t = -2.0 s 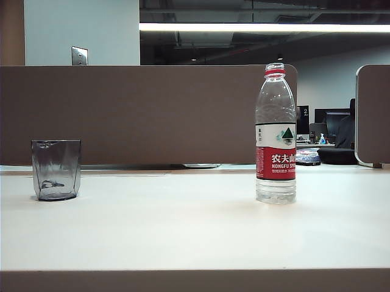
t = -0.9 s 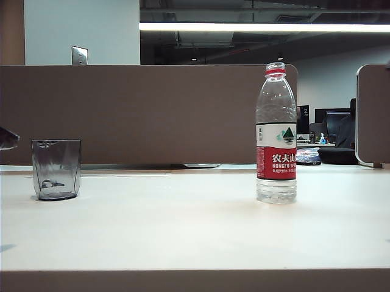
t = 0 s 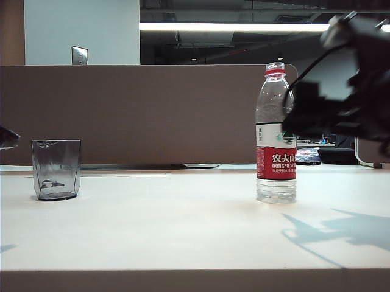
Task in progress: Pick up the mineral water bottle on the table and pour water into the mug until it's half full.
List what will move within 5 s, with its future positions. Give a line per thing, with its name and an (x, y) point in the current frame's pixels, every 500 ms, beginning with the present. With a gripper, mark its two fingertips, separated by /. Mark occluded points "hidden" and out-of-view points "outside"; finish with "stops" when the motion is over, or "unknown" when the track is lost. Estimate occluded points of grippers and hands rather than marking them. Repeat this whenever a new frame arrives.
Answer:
clear water bottle with red label: (276, 133) (276, 133) (278, 133) (277, 133) (250, 126) (190, 111) (140, 127) (120, 129) (118, 137) (122, 142) (122, 131)
robot's left gripper: (14, 139)/(14, 139) (14, 139)/(14, 139) (14, 139)/(14, 139) (14, 139)/(14, 139) (14, 139)/(14, 139) outside outside stops
robot's right gripper: (283, 125)/(332, 127) (262, 141)/(306, 141) (256, 145)/(297, 145) (258, 145)/(280, 145) (246, 144)/(267, 143) (174, 126)/(191, 121) (130, 146)/(146, 140) (111, 154)/(125, 142) (119, 155)/(130, 138) (127, 161)/(135, 142) (129, 150)/(134, 131)

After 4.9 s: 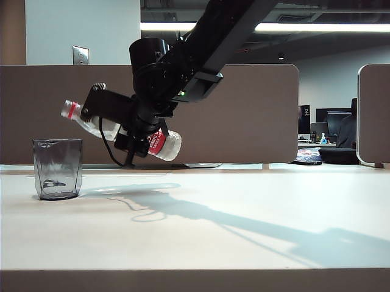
clear water bottle with red label: (121, 130) (125, 134) (128, 136) (128, 134) (129, 132) (129, 130) (129, 128) (130, 128) (131, 123) (131, 121) (132, 119)
robot's right gripper: (128, 146)/(134, 128) (133, 151)/(136, 132) (138, 150)/(139, 131) (138, 147)/(138, 128) (139, 144)/(138, 124) (140, 141)/(138, 121) (142, 141)/(140, 121) (142, 140)/(140, 120) (143, 136)/(140, 116) (143, 133)/(140, 113) (143, 131)/(141, 111)

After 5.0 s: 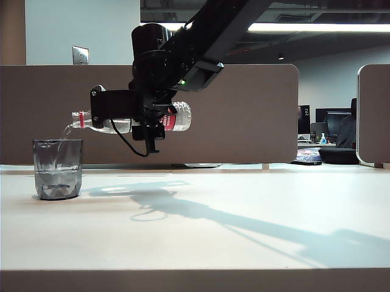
clear water bottle with red label: (132, 119) (129, 131) (129, 109) (142, 116) (163, 123) (166, 131) (166, 135) stops
robot's right gripper: (143, 131)/(141, 111) (139, 150)/(143, 130) (128, 125)/(142, 114) (129, 130)/(149, 127) (146, 135)/(165, 138) (146, 144)/(167, 147) (141, 154)/(173, 158) (147, 135)/(183, 142) (171, 127)/(209, 137) (213, 57)/(213, 57) (236, 31)/(236, 31)

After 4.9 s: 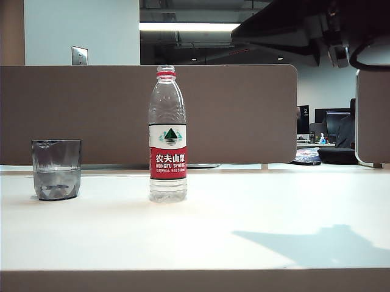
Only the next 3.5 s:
robot's right gripper: (236, 30)/(236, 30) (238, 32)/(238, 32) (371, 35)/(372, 35) outside outside stops

